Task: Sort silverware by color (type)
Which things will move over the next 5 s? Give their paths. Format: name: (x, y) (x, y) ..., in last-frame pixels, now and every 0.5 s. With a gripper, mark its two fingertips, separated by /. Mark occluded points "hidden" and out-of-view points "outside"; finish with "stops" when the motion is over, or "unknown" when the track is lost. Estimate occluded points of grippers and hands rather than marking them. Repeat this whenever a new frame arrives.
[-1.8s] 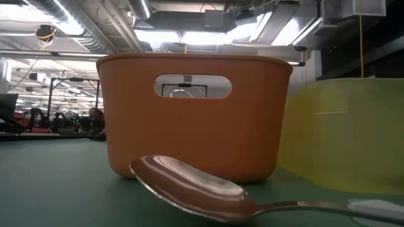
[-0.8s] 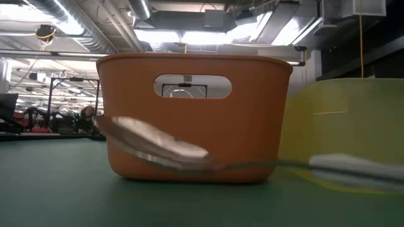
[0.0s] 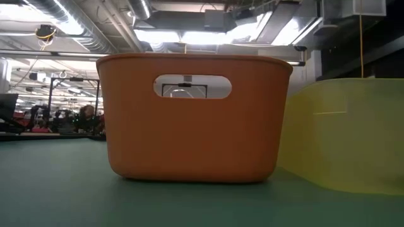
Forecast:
metal spoon with taped handle: hidden hidden (369, 42) (350, 74) (344, 83) (363, 72) (365, 70) (350, 74) (331, 79) (312, 84) (334, 135)
right gripper: outside outside outside (358, 32)/(370, 30) (324, 49)/(335, 45) (317, 42)/(330, 41) (314, 40)/(328, 39) (306, 35)/(320, 35) (296, 30)/(310, 32) (286, 24)/(300, 28) (282, 23)/(301, 29)

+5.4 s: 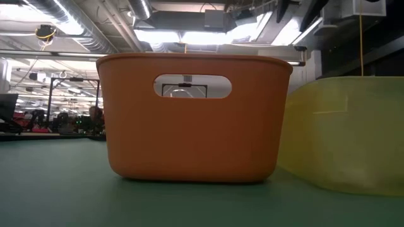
left gripper: outside outside (221, 32)/(271, 35) (219, 52)/(253, 55) (202, 75)/(231, 81) (190, 102)/(219, 107) (187, 124)/(213, 126) (186, 132)/(211, 133) (186, 135)/(211, 136) (186, 139)/(211, 139) (176, 140)/(201, 140)
right gripper: (278, 23)/(301, 31) outside outside outside (353, 37)/(365, 33) (352, 51)/(364, 49) (348, 60)/(362, 61) stops

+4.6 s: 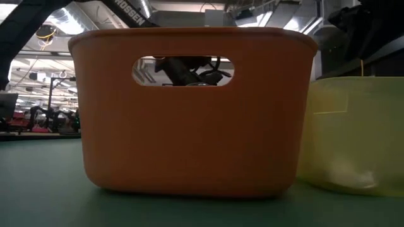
metal spoon with taped handle: (350, 177) (350, 177) (350, 177) (350, 177) (350, 177) (350, 177) (352, 177) (358, 178) (364, 178) hidden hidden
left gripper: (186, 140)/(211, 140) (174, 140)/(199, 140) (164, 142)/(188, 142) (164, 143)/(186, 143) (165, 143)/(187, 143) stops

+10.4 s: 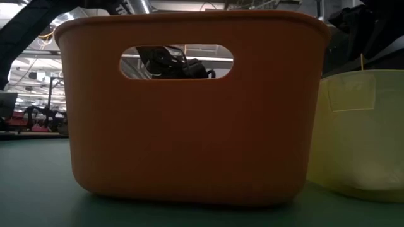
left gripper: (174, 148)/(189, 148) (175, 148)/(189, 148) (173, 147)/(187, 147) (163, 143)/(179, 143) (152, 140)/(168, 140) (139, 140)/(155, 140) (138, 141)/(154, 141) (139, 139)/(154, 139) (144, 137)/(159, 137) (145, 139)/(159, 139) (145, 143)/(155, 143)

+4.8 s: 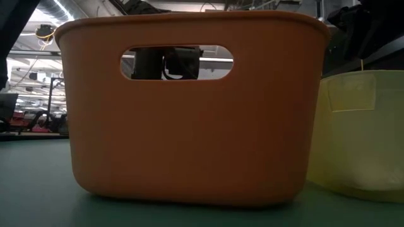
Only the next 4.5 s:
black utensil: hidden hidden hidden hidden hidden (213, 19) (219, 45) hidden hidden hidden
left gripper: (144, 143)/(157, 143) (147, 143)/(154, 143) (148, 143)/(153, 143) outside outside outside (225, 26)/(234, 28) (221, 47)/(230, 49) (215, 81)/(224, 82) (208, 116)/(217, 116)
right gripper: (345, 60)/(359, 59) (345, 60)/(359, 59) (345, 60)/(359, 59) (343, 59)/(357, 58) (341, 57)/(354, 56) (339, 56)/(352, 55) stops

